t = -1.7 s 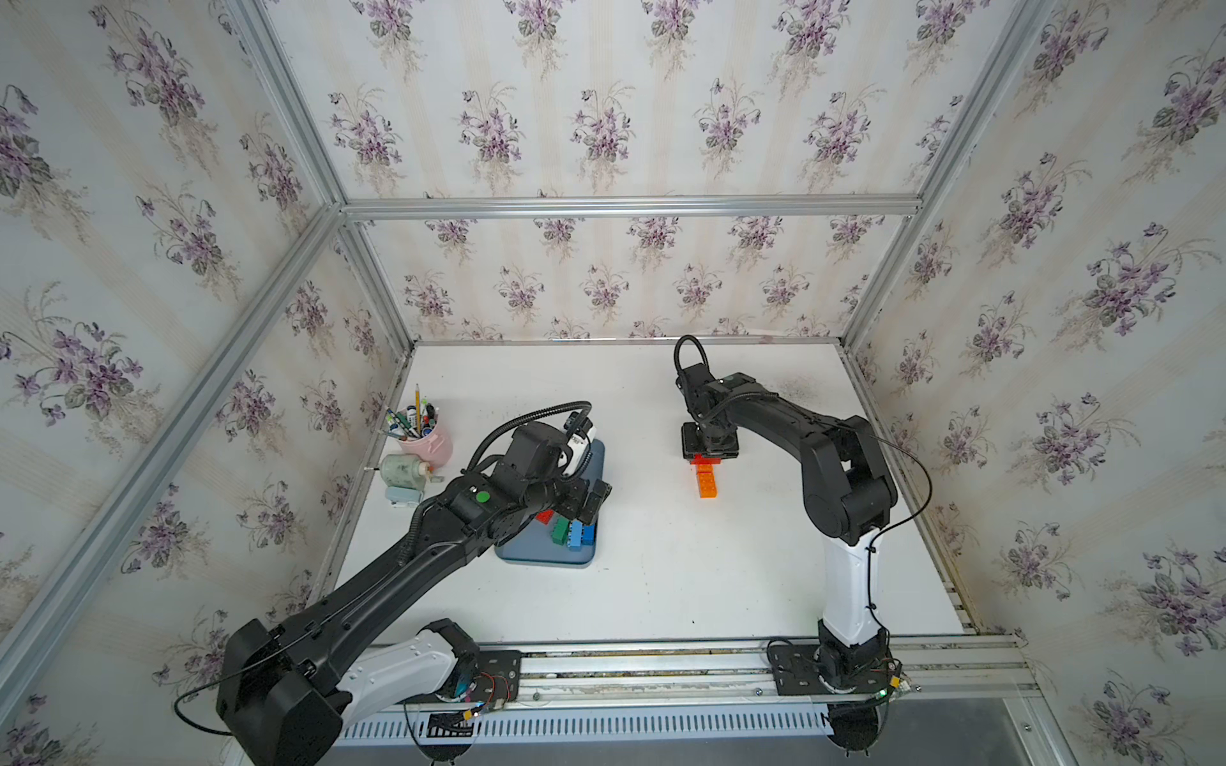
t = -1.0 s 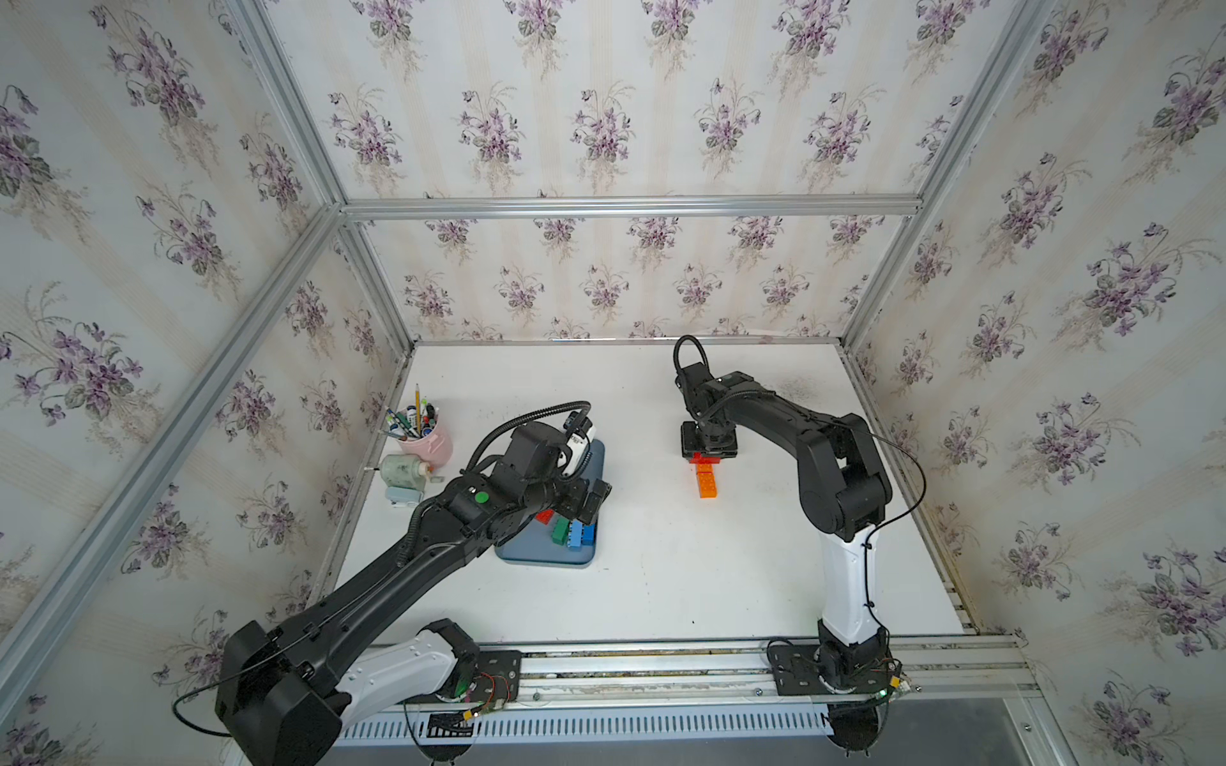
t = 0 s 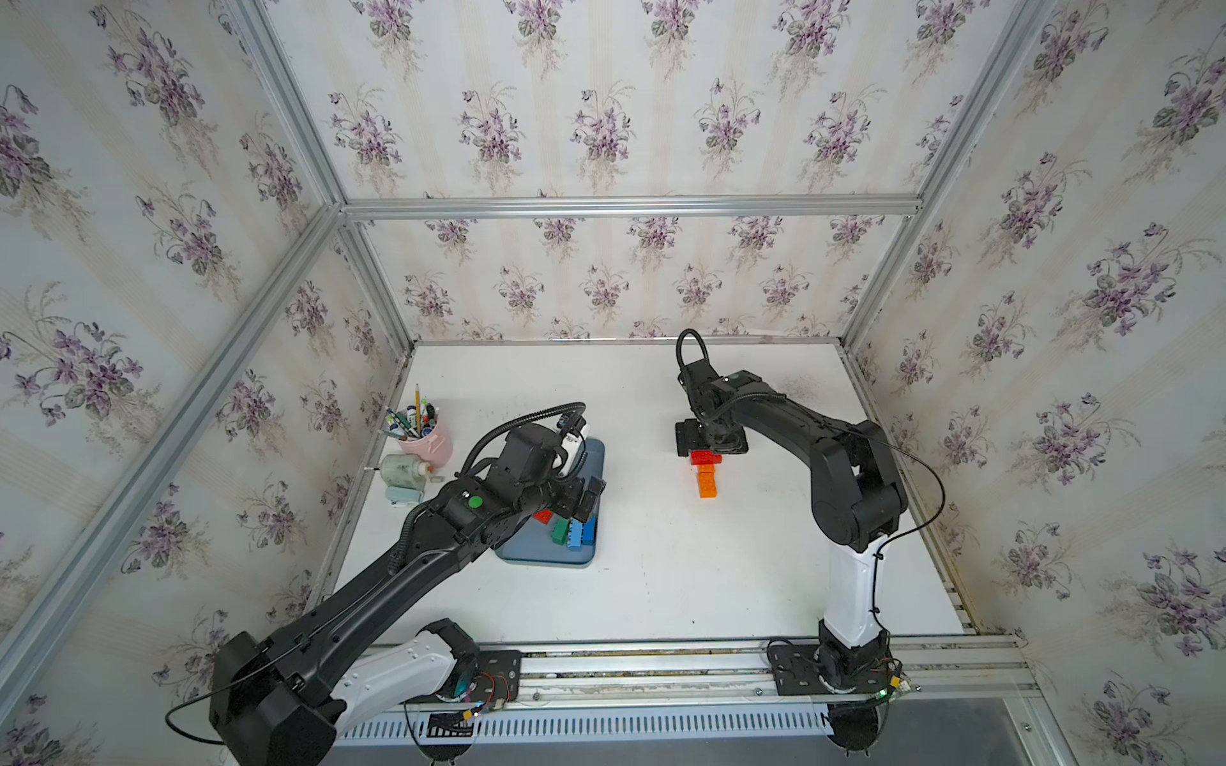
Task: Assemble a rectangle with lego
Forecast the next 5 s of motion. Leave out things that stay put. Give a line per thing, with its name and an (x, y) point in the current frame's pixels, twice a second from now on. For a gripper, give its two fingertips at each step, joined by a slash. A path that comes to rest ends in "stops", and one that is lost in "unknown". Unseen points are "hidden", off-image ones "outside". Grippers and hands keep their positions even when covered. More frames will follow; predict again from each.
robot's left gripper: (558, 462)/(603, 485) (554, 486)/(598, 486) (538, 503)/(581, 491) (543, 503)/(584, 492) (544, 521)/(580, 505) (546, 539)/(583, 509) (551, 549)/(582, 514) (545, 546)/(575, 508) (551, 548)/(578, 507) (546, 554)/(568, 511) (551, 546)/(566, 515)
robot's right gripper: (686, 452)/(727, 451) (693, 427)/(732, 427) (691, 432)/(728, 433) (688, 433)/(723, 434) (687, 433)/(723, 435) (686, 434)/(721, 436) (684, 436)/(719, 438) (683, 438)/(718, 439) (680, 440)/(714, 441) stops

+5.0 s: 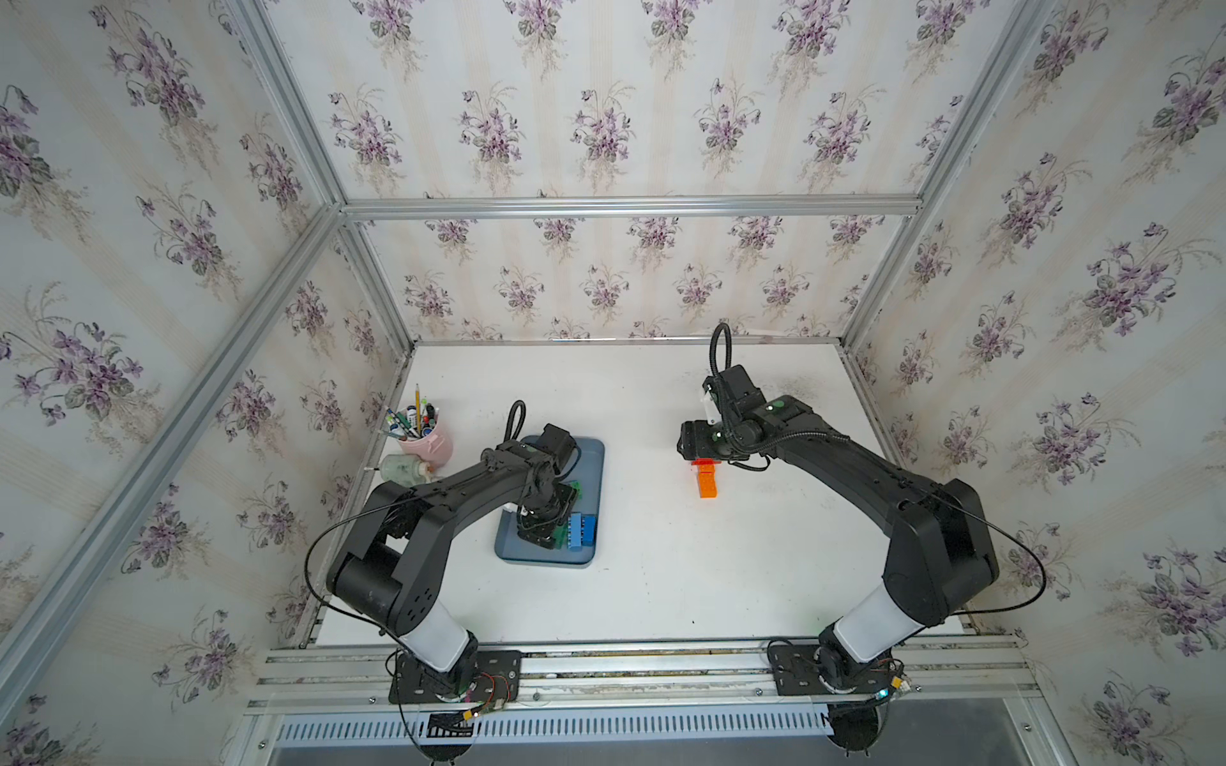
dark green lego brick: (559, 530) hidden hidden hidden hidden hidden (667, 500) stops
robot's left gripper: (551, 546)/(566, 515) (546, 525)/(569, 499) (589, 487)/(622, 489) (640, 493)/(671, 499) (650, 492)/(686, 500) (638, 462)/(689, 472) (534, 449)/(586, 443) (528, 484)/(578, 483) stops
robot's right gripper: (679, 448)/(714, 449) (687, 438)/(723, 441) (752, 424)/(788, 441) (764, 420)/(800, 439) (764, 415)/(799, 435) (765, 411)/(800, 430) (692, 451)/(730, 454) (701, 495)/(727, 493) (696, 495)/(722, 490) (700, 490)/(717, 487) (703, 487)/(716, 485)

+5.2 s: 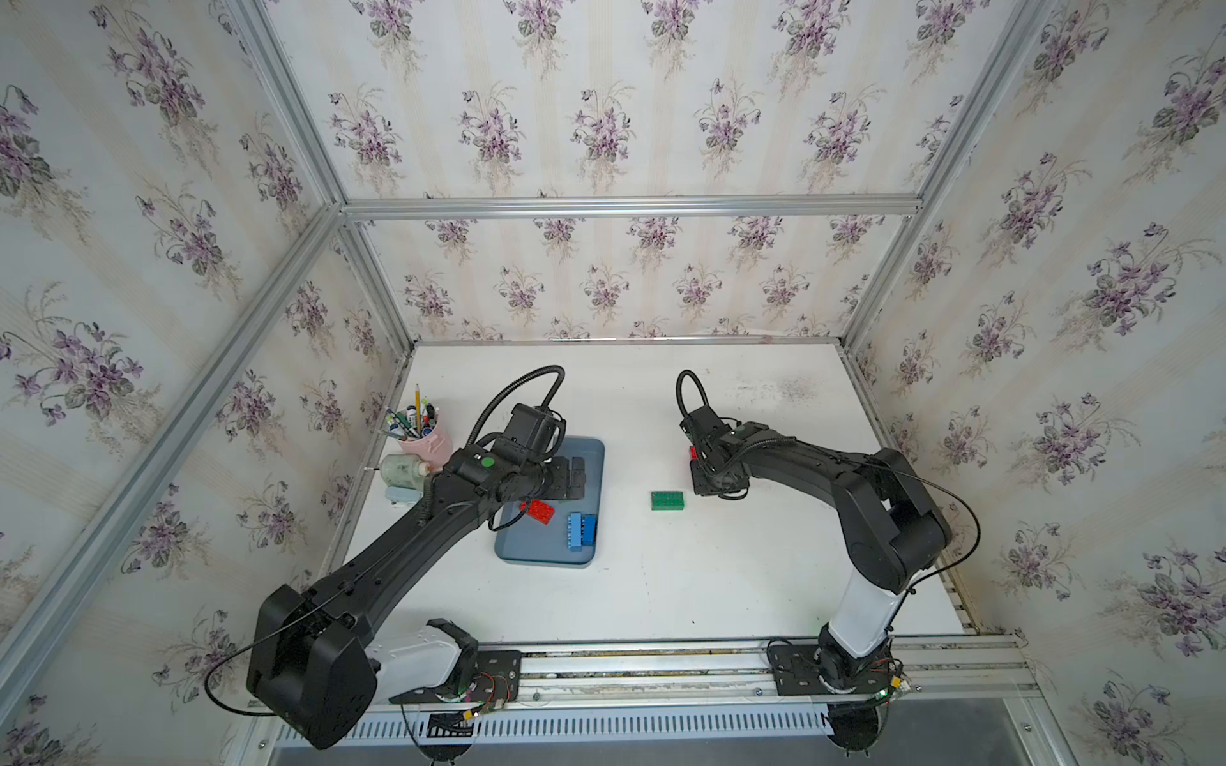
robot's right gripper: (706, 486)/(719, 484) (706, 486)/(720, 484) (704, 485)/(718, 483) (702, 484)/(717, 483) (695, 480)/(723, 477) (692, 457)/(725, 455) (730, 486)/(753, 489) (731, 497)/(749, 500) (723, 492)/(740, 496) (720, 491)/(737, 496) (706, 486)/(730, 490)

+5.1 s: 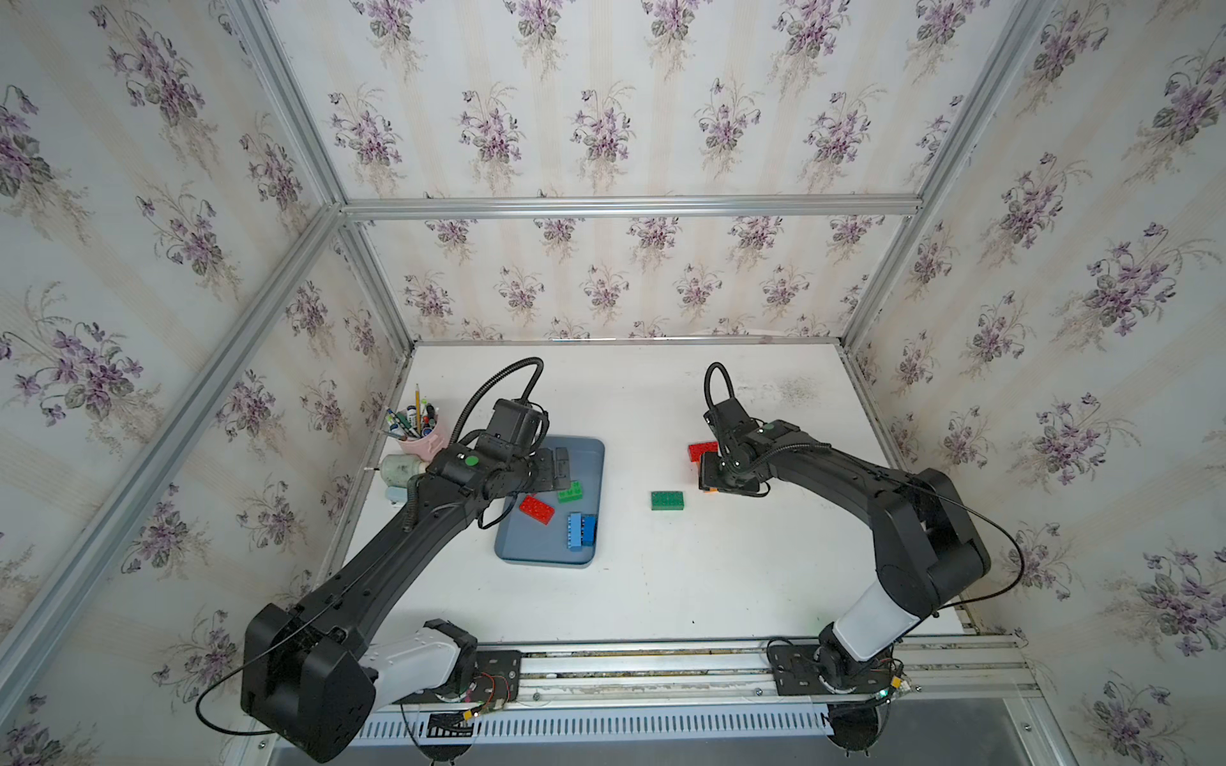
robot's left gripper: (517, 472)/(567, 468) (516, 472)/(566, 467) (516, 471)/(566, 467) (516, 471)/(566, 466) (516, 471)/(566, 466) (516, 471)/(566, 466) (516, 465)/(566, 461) (522, 465)/(571, 464) (526, 468)/(575, 467) (547, 469)/(595, 477) (610, 461)/(648, 504)
robot's right gripper: (701, 482)/(729, 486) (698, 482)/(728, 484) (701, 483)/(731, 484) (700, 478)/(730, 479) (701, 474)/(731, 475) (700, 470)/(730, 471) (659, 472)/(693, 471) (644, 499)/(685, 495) (650, 498)/(689, 495) (652, 501)/(679, 499) (695, 458)/(724, 459)

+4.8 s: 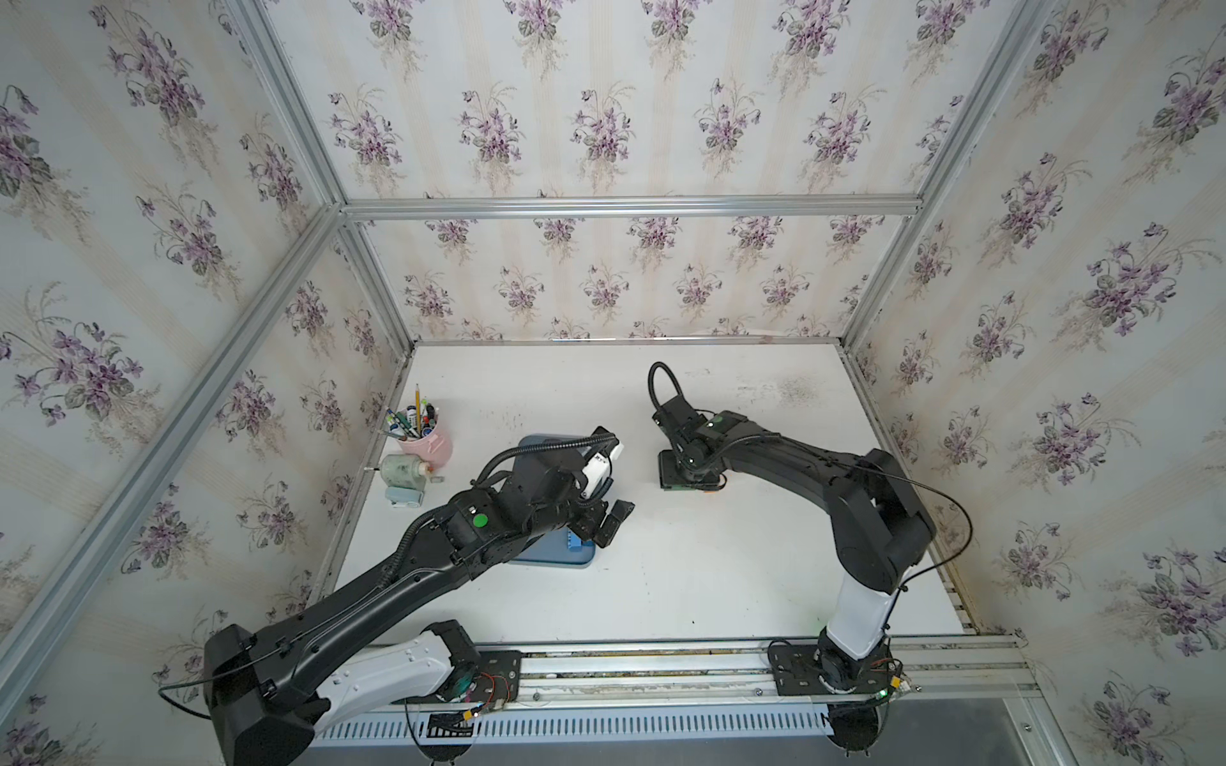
robot's left gripper: (589, 471)/(631, 506) (617, 466)/(651, 511) (618, 463)/(652, 509) (619, 464)/(653, 509) (619, 464)/(653, 509) (619, 464)/(653, 509) (619, 464)/(653, 509) (608, 455)/(645, 497) (583, 433)/(630, 462) (539, 489)/(584, 490) (521, 506)/(564, 511)
robot's right gripper: (665, 480)/(693, 479) (701, 463)/(729, 461) (696, 462)/(723, 459) (696, 466)/(723, 463) (695, 465)/(722, 462) (695, 467)/(721, 464) (695, 469)/(722, 466) (693, 472)/(732, 468) (697, 427)/(738, 426) (706, 432)/(746, 434) (704, 434)/(742, 435)

